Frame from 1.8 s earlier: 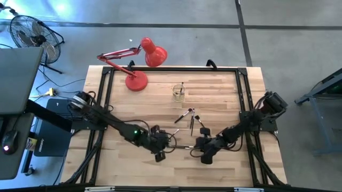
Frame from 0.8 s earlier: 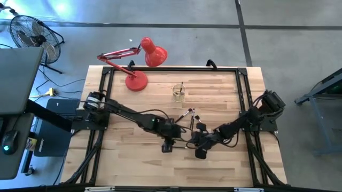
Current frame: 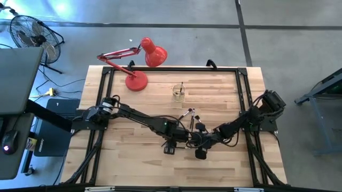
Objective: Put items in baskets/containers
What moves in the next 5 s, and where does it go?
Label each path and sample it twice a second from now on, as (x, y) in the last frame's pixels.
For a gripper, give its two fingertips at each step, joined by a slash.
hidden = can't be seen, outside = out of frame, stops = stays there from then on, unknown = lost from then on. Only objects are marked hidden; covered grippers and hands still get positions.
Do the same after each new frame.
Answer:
thin black makeup brush: (184, 141) (185, 141) (186, 140) (187, 133) (180, 128) (176, 123) (174, 118) (178, 118) (181, 119) stops
robot's left gripper: (176, 137)/(175, 143) (175, 140)/(175, 142) (175, 142)/(175, 142) (176, 142)/(176, 142) (172, 140)/(172, 140) (170, 131)/(170, 131) (177, 127)/(177, 127) (181, 127)/(181, 127) (184, 128)/(184, 128) (184, 128)/(184, 128) (182, 125)/(182, 128)
robot's right gripper: (188, 143)/(188, 143) (190, 144)/(190, 144) (190, 144)/(190, 144) (195, 141)/(195, 140) (200, 145)/(201, 139) (194, 136)/(196, 132) (182, 120)/(183, 116) (181, 118)/(182, 114) stops

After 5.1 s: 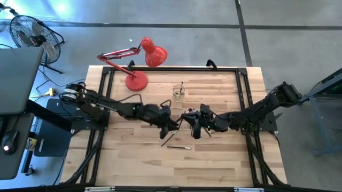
thin black makeup brush: (182, 120) (184, 101) (183, 84) (180, 90) (178, 90) stops
robot's left gripper: (179, 125)/(179, 128) (171, 110)/(172, 112) (169, 98)/(171, 100) (169, 97)/(171, 99) (169, 95)/(171, 97) (169, 94)/(171, 97) (167, 109)/(169, 112) (158, 131)/(160, 134) (154, 137)/(156, 140) stops
robot's right gripper: (182, 116)/(182, 115) (184, 96)/(184, 96) (183, 79)/(183, 79) (180, 85)/(180, 84) (181, 83)/(183, 79) (192, 92)/(192, 92) (190, 114)/(190, 114) (185, 129)/(185, 128) (182, 129)/(181, 127) (180, 131)/(179, 128) (178, 131)/(177, 128)

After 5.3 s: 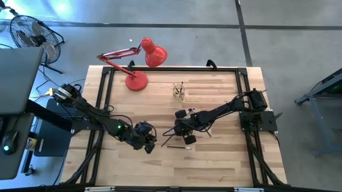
black brush with silver tip: (170, 138) (169, 136) (168, 134) (167, 134) (166, 133) (166, 132) (167, 131) (167, 130) (161, 130) (158, 128) (159, 124)
robot's left gripper: (155, 138)/(157, 140) (155, 138)/(157, 141) (157, 134)/(159, 138) (159, 136)/(160, 141) (160, 134)/(160, 141) (159, 132)/(160, 138) (159, 137)/(159, 137) (156, 137)/(156, 137) (152, 138)/(152, 138) (158, 134)/(158, 134) (160, 130)/(160, 131)
robot's right gripper: (179, 131)/(178, 128) (180, 132)/(180, 132) (178, 133)/(178, 133) (178, 132)/(178, 132) (177, 131)/(177, 131) (177, 132)/(177, 132) (176, 132)/(176, 132) (183, 134)/(183, 130) (186, 135)/(187, 132) (165, 130)/(167, 127) (158, 126)/(160, 124)

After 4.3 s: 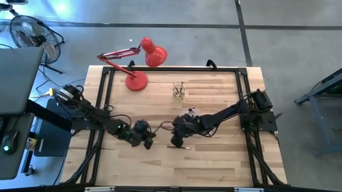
black brush with silver tip: (157, 130) (158, 125) (160, 121) (159, 120) (160, 121) (160, 123) (161, 124) (161, 125) (161, 125) (163, 121) (168, 109)
robot's left gripper: (156, 135)/(156, 135) (160, 131)/(160, 131) (160, 130)/(160, 130) (160, 128)/(160, 128) (161, 127)/(163, 129) (163, 124)/(164, 126) (162, 122)/(164, 123) (163, 123)/(164, 124) (163, 125)/(164, 125) (164, 121)/(164, 121) (173, 103)/(173, 103)
robot's right gripper: (172, 133)/(173, 130) (159, 127)/(161, 125) (159, 120)/(161, 119) (159, 116)/(160, 115) (159, 119)/(159, 119) (160, 122)/(160, 122) (160, 122)/(161, 122) (160, 122)/(161, 122) (159, 125)/(161, 123) (178, 119)/(181, 114) (202, 110)/(202, 110)

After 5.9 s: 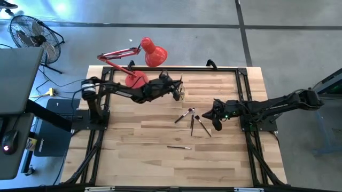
black brush with silver tip: (180, 84) (180, 86) (180, 88) hidden hidden hidden (181, 91) stops
robot's left gripper: (182, 81)/(182, 81) (183, 83)/(184, 84) (182, 82)/(184, 85) (188, 80)/(190, 82) (196, 87)/(197, 90) (174, 101)/(176, 104) (160, 118)/(160, 118) (155, 116)/(155, 116) stops
robot's right gripper: (202, 116)/(202, 116) (202, 115)/(202, 115) (202, 114)/(202, 114) (202, 114)/(202, 114) (202, 114)/(202, 113) (202, 109)/(202, 109) (199, 109)/(199, 109) (203, 120)/(203, 120) (204, 124)/(204, 124) stops

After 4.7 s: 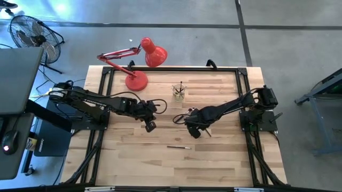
robot's right gripper: (202, 125)/(202, 125) (202, 125)/(202, 125) (203, 128)/(206, 125) (201, 127)/(202, 127) (199, 127)/(199, 127) (199, 125)/(199, 125) (199, 125)/(199, 125) (194, 123)/(194, 123) (185, 124)/(187, 122) (186, 122)/(188, 120) (186, 122)/(191, 118)

